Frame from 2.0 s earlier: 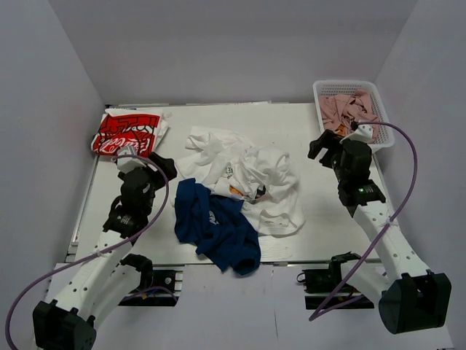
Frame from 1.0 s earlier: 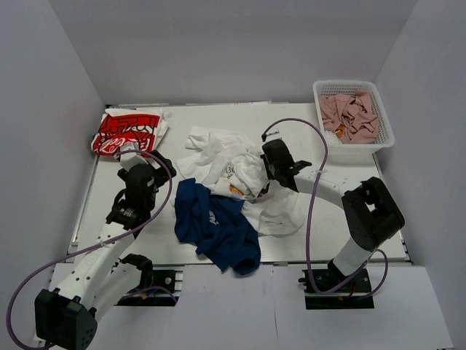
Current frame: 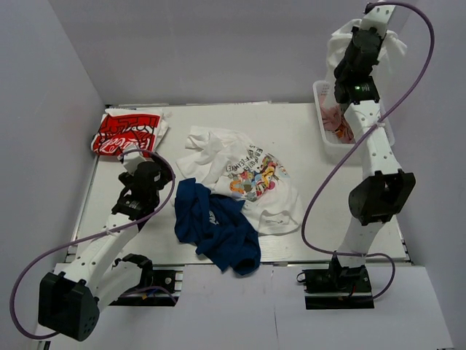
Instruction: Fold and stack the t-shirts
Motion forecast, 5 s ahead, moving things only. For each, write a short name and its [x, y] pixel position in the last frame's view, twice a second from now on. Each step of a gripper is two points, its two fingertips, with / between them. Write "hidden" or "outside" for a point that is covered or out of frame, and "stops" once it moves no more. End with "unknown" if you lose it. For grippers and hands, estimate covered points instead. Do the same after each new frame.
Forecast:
plain white t-shirt: [360, 62] [351, 120] [351, 121] [351, 121] [351, 124] [351, 124] [351, 124] hidden hidden hidden hidden
white t-shirt with colorful print: [241, 180] [241, 180] [241, 180] [243, 177] [256, 153] [344, 99] [362, 97] [354, 109] [352, 114] stops
navy blue Mickey t-shirt: [217, 226] [217, 226] [217, 226] [218, 225] [226, 218] [246, 207] stops
robot's left gripper: [144, 180]/[165, 167] [145, 179]/[166, 166] [140, 181]/[161, 165] [138, 180]/[158, 163] [141, 182]/[162, 167] [155, 179]/[177, 169] [170, 183]/[193, 177] [192, 188]/[212, 186] [199, 190]/[218, 189] [205, 209]/[221, 210] [219, 209]/[219, 209]
robot's right gripper: [379, 36]/[380, 37] [345, 96]/[370, 97] [283, 116]/[305, 111] [258, 165]/[267, 162] [274, 119]/[275, 119] [369, 37]/[371, 37] [407, 28]/[408, 28] [387, 77]/[388, 77] [351, 93]/[372, 103] [297, 98]/[321, 103] [252, 150]/[273, 151]

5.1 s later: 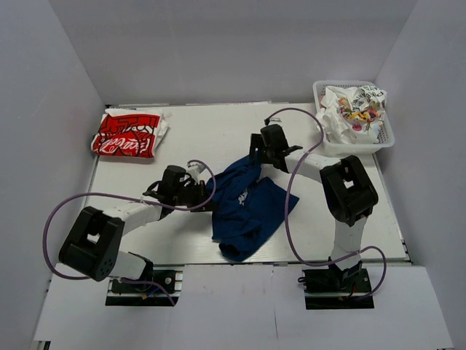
navy blue Mickey t-shirt: [248, 206] [246, 194] [249, 144] [275, 150] [305, 171] [308, 180] [269, 184] [261, 187] [261, 187] [262, 185] [257, 173]
robot's left gripper: [218, 208]/[218, 208] [203, 186]/[203, 186] [167, 126]/[167, 126] [135, 121]/[135, 121] [149, 76]/[149, 76] [188, 153]/[189, 153] [156, 169]/[180, 159] [161, 184]/[183, 173] [168, 195]/[188, 185] [188, 180]/[188, 180] [177, 153]/[177, 153]
robot's right gripper: [251, 155]/[268, 156] [267, 145]/[267, 145] [319, 76]/[319, 76] [375, 57]/[375, 57] [368, 55]/[368, 55] [264, 136]/[264, 136] [190, 168]/[204, 155] [252, 162]/[274, 160] [322, 170]/[344, 181] [329, 175]/[341, 182] [336, 148]/[336, 148]

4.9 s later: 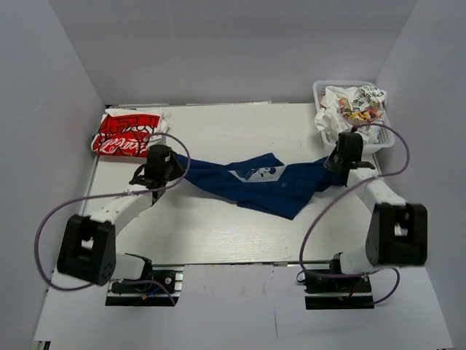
navy blue Mickey t-shirt: [261, 182] [248, 148] [248, 163] [248, 196] stops
robot's left gripper: [182, 165]/[182, 165] [142, 134]/[142, 134] [115, 135]/[115, 135] [151, 190]/[172, 176] [147, 191]/[165, 177] [157, 192]/[176, 181] [157, 198]/[170, 189] [149, 201]/[154, 196] [155, 194]/[172, 179] [168, 189]/[170, 188] [162, 190]/[162, 190]
robot's right gripper: [331, 162]/[331, 162] [359, 118]/[359, 118] [382, 93]/[382, 93] [320, 147]/[342, 154] [273, 180]/[295, 176] [244, 233]/[261, 219] [226, 252]/[238, 232] [236, 241]/[253, 226] [234, 248]/[249, 230] [231, 237]/[248, 221] [233, 242]/[247, 228]

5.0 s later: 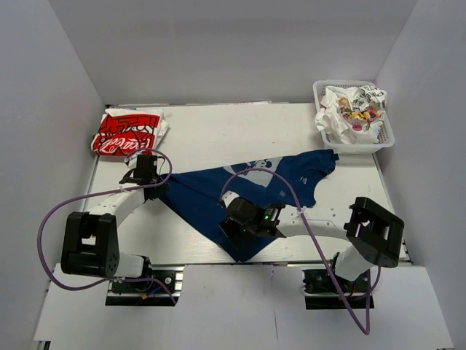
navy blue Mickey t-shirt: [248, 198] [240, 197] [234, 183] [248, 155] [243, 156] [237, 175] [253, 183] [258, 185] [258, 185] [252, 176] [249, 168]
robot's left gripper: [162, 190]/[162, 190] [156, 186]/[156, 186] [145, 145]/[145, 145] [105, 123]/[105, 123] [94, 99]/[94, 99] [158, 133]/[171, 125] [156, 147]/[176, 135] [187, 165]/[206, 156] [198, 144]/[217, 136] [175, 136]/[193, 125] [172, 139]/[191, 129]
robot's right gripper: [233, 242]/[247, 228] [267, 217]/[267, 217] [320, 141]/[320, 141] [380, 81]/[380, 81] [393, 53]/[393, 53] [310, 81]/[311, 81] [283, 119]/[306, 114] [289, 172]/[311, 173] [287, 165]/[308, 166] [274, 140]/[293, 138] [276, 136]/[298, 133]

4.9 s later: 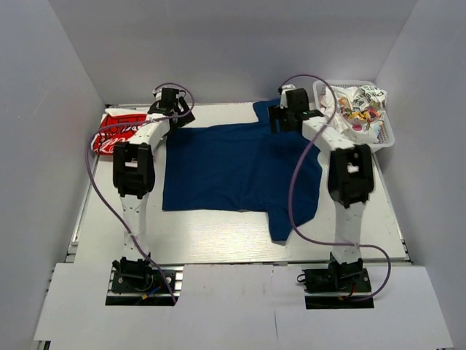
navy blue Mickey t-shirt: [249, 168] [249, 168] [249, 168] [243, 162] [239, 157] [239, 157] [239, 157] [245, 149] [253, 143] [253, 150] [237, 177]
robot's left gripper: [172, 130]/[191, 120] [162, 179]/[181, 166] [160, 195]/[179, 181] [157, 194]/[177, 179] [154, 198]/[174, 184] [152, 211]/[171, 195] [169, 198]/[169, 198] [164, 178]/[164, 178] [147, 127]/[147, 127] [81, 97]/[81, 97] [131, 79]/[131, 79]
robot's right gripper: [273, 128]/[292, 124] [285, 205]/[307, 205] [293, 220]/[293, 220] [288, 171]/[288, 171] [268, 154]/[288, 151] [273, 170]/[293, 170] [275, 168]/[279, 168] [290, 148]/[290, 148] [341, 111]/[341, 111] outside [355, 52]/[355, 52]

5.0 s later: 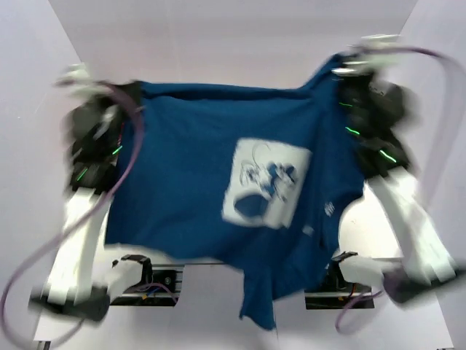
navy blue Mickey t-shirt: [237, 179] [244, 194] [246, 183] [247, 176] [248, 168] [248, 168] [248, 168] [247, 169] [246, 169] [246, 167] [243, 161]
robot's left gripper: [139, 83]/[139, 83] [161, 149]/[181, 138] [170, 144]/[190, 135] [170, 162]/[189, 152] [166, 176]/[184, 163] [149, 190]/[168, 173] [149, 218]/[164, 203] [157, 205]/[157, 205] [153, 201]/[153, 201] [155, 197]/[155, 197] [159, 173]/[159, 173]
robot's right gripper: [342, 57]/[342, 57] [272, 128]/[292, 121] [278, 159]/[299, 158] [284, 168]/[305, 170] [281, 143]/[300, 141] [284, 147]/[306, 145] [266, 205]/[287, 197] [265, 242]/[283, 232] [284, 244]/[284, 244] [289, 240]/[289, 240] [289, 186]/[289, 186]

